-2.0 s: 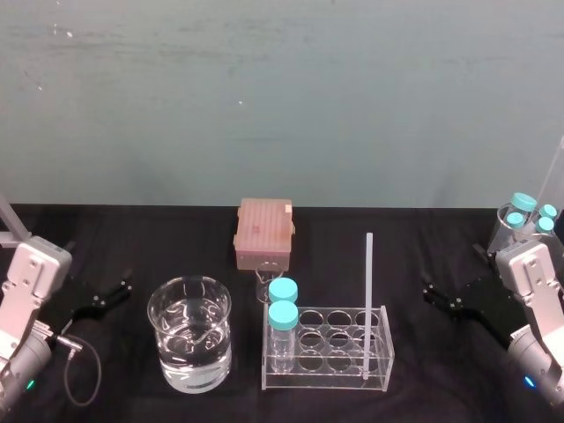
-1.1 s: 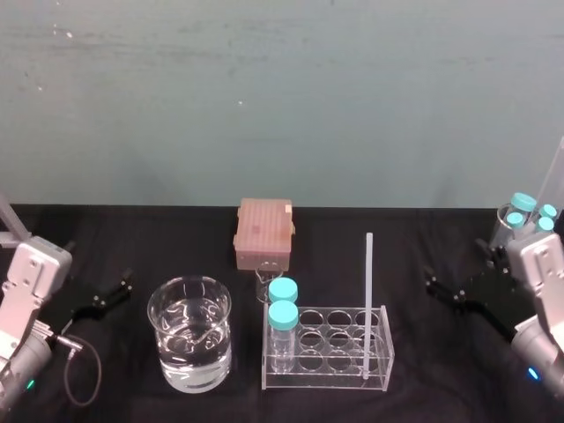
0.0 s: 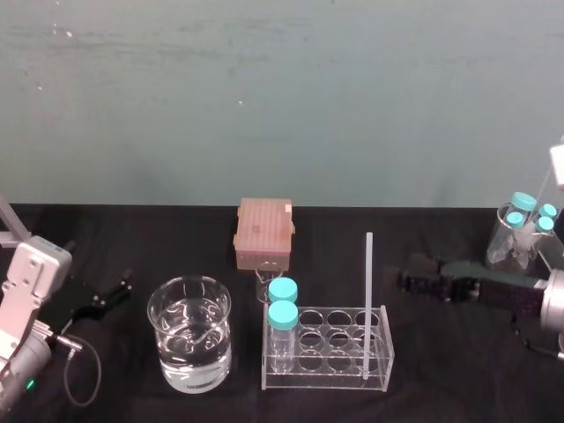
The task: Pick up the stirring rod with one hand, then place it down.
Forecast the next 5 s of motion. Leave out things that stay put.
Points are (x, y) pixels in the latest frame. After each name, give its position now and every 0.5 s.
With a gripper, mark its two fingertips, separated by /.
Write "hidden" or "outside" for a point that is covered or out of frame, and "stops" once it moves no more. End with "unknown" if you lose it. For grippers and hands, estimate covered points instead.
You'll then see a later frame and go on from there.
translucent white stirring rod: (368, 306) (368, 306) (368, 306) (368, 306) (368, 306) (367, 306) (366, 306) (374, 285) (384, 245) (389, 202) (388, 185)
robot's right gripper: (382, 270)/(407, 260) (358, 282)/(387, 271) (347, 282)/(375, 266) (337, 284)/(365, 268) (339, 282)/(363, 269) (348, 277)/(358, 272) (354, 276)/(357, 274) (361, 258)/(364, 256) (376, 215)/(379, 213) (382, 171)/(385, 169) (379, 154)/(383, 152)

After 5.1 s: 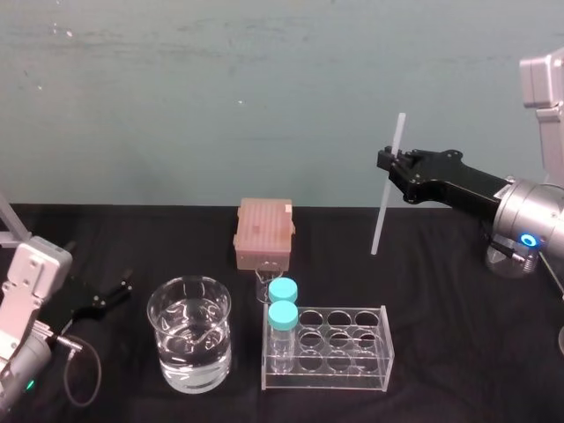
translucent white stirring rod: (388, 183) (388, 183) (388, 183) (388, 183) (388, 183) (388, 183) (388, 183) (389, 194) (392, 211) (395, 228) (391, 248)
robot's right gripper: (379, 155)/(383, 153) (378, 155)/(382, 153) (378, 155)/(382, 153) (378, 155)/(382, 153) (378, 155)/(382, 153) (378, 155)/(382, 153) (378, 155)/(382, 153) (378, 155)/(382, 153) (375, 155)/(378, 152) (384, 192)/(387, 189) (380, 229)/(383, 226)

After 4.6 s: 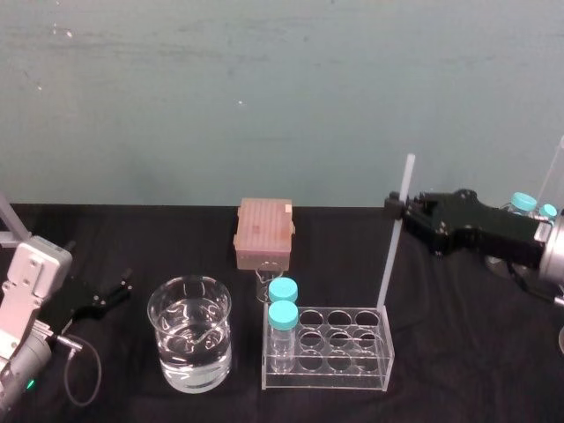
translucent white stirring rod: (396, 232) (389, 252) (383, 272) (375, 290) (370, 302) (371, 306) (364, 310) (352, 315) stops
robot's right gripper: (384, 205)/(387, 202) (377, 232)/(380, 229) (368, 248)/(370, 245) (362, 265)/(365, 262) (357, 278)/(359, 275) (357, 282)/(360, 279) (352, 285)/(360, 275) (344, 293)/(365, 267) (343, 294)/(369, 261) (359, 164)/(392, 140) (416, 99)/(467, 92)

